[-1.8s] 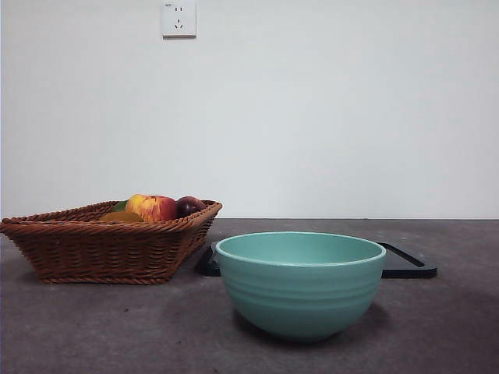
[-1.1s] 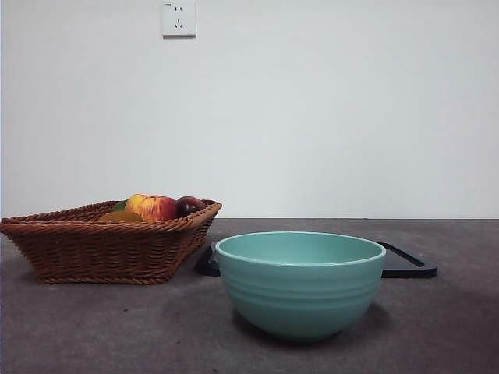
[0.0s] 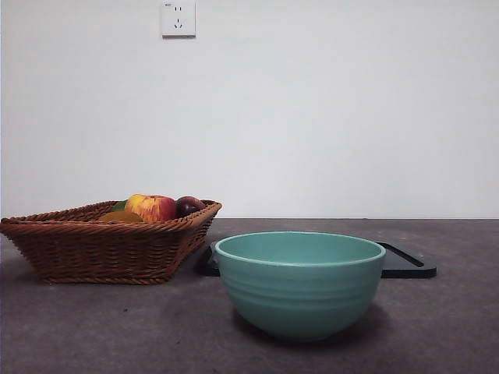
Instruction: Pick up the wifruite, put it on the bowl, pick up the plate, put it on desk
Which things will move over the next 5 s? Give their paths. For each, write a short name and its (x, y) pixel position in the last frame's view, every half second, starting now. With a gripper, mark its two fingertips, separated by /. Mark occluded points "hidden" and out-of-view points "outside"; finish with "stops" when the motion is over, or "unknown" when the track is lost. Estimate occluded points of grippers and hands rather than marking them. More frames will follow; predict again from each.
brown kiwi fruit: (121, 229) (121, 229) (121, 229) (121, 229) (121, 229) (121, 229) (121, 229) (166, 123) (266, 183) (298, 257) (306, 273)
left gripper: outside outside outside outside (49, 121)/(113, 88) (77, 189)/(138, 177) (95, 222)/(138, 221) (141, 114)/(192, 110) (243, 165)/(298, 168) (275, 242)/(327, 255) (275, 165)/(328, 156)

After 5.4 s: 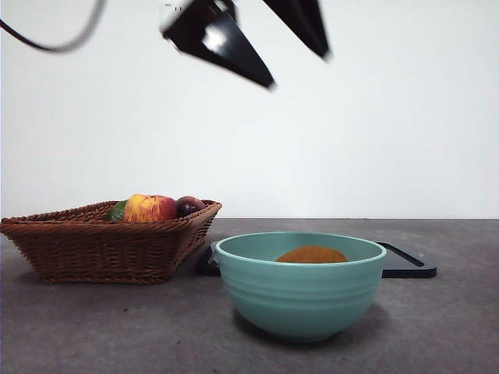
brown kiwi fruit: (311, 279) (311, 279) (311, 279) (311, 279) (311, 279) (311, 279) (311, 279) (310, 279) (293, 231) (299, 204) (303, 215)
teal ribbed bowl: (300, 284) (300, 284) (300, 284) (300, 284) (300, 284) (300, 284) (300, 284) (300, 284) (283, 235) (289, 207) (294, 218)
right gripper: outside outside outside outside (424, 62)/(479, 129) (393, 155)/(445, 191) (359, 224)/(396, 238) (345, 251)/(360, 254) (325, 209)/(334, 210) (325, 188)/(331, 189) (326, 201)/(333, 202)

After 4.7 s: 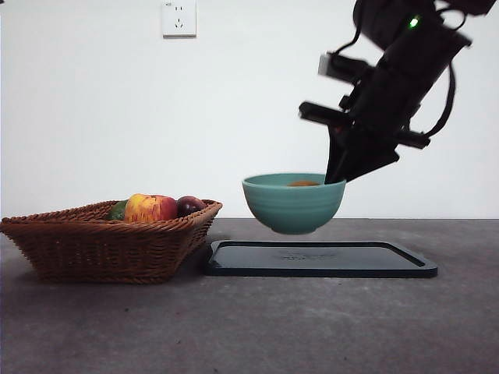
brown kiwi fruit: (303, 199) (302, 222) (302, 234) (302, 234) hidden hidden hidden hidden hidden hidden hidden
teal ribbed bowl: (294, 203) (293, 224) (293, 236) stops
right gripper: (327, 186)/(333, 186) (326, 207)/(332, 208) (322, 218)/(337, 221) (320, 180)/(350, 185) (334, 99)/(364, 108) outside outside outside outside outside outside

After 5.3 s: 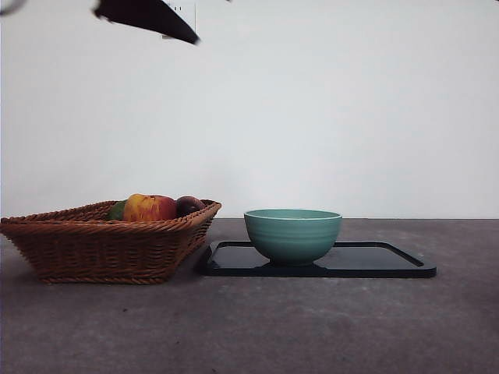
brown kiwi fruit: hidden hidden hidden hidden (294, 138) hidden (104, 90) (113, 179) (119, 220) (122, 229) (122, 230)
left gripper: (197, 42)/(230, 0) (269, 139)/(303, 126) (286, 211)/(319, 210) (287, 221)/(318, 221) (282, 161)/(314, 160) outside (82, 77)/(128, 77) (92, 170)/(136, 169) (97, 167)/(142, 157) (98, 115)/(147, 94) (87, 71)/(122, 5)

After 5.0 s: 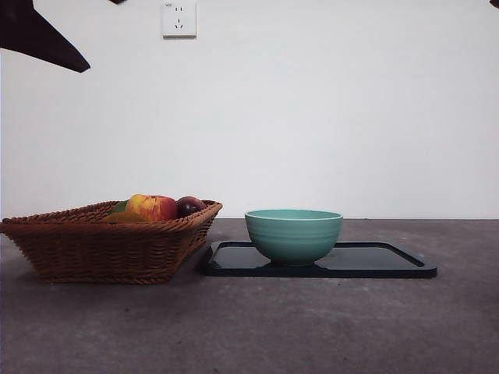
teal ribbed bowl: (293, 236) (293, 236) (293, 236) (293, 236) (293, 236) (293, 236) (293, 236) (291, 236) (300, 180) (312, 114) (327, 51)
left gripper: (87, 69)/(121, 2) (82, 71)/(112, 1) stops
right gripper: (464, 0)/(493, 4) (464, 0)/(493, 4) (452, 0)/(485, 20) (397, 25)/(439, 53) (358, 92)/(398, 112) (327, 165)/(364, 175) (314, 212)/(348, 221) (323, 220)/(332, 222) (336, 165)/(342, 167) (350, 96)/(357, 100) (373, 30)/(382, 37)

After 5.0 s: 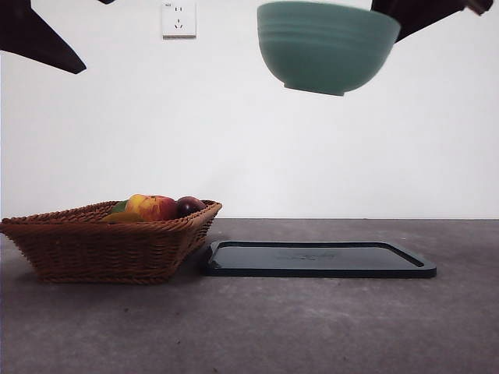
teal ribbed bowl: (327, 47) (333, 158) (315, 249) (306, 282) stops
left gripper: (82, 71)/(111, 2) (82, 71)/(111, 2) (82, 71)/(111, 2) (82, 71)/(111, 2) (82, 71)/(111, 2) (81, 71)/(110, 2) (81, 68)/(108, 6) (85, 55)/(102, 22) (90, 44)/(97, 36) (84, 27)/(91, 19) (80, 12)/(87, 5)
right gripper: (373, 26)/(382, 33) (375, 127)/(384, 132) (355, 225)/(364, 227) (342, 242)/(363, 246) (344, 145)/(382, 163) (394, 48)/(426, 88) (436, 25)/(464, 73) (440, 35)/(457, 63) (440, 42)/(447, 50) stops

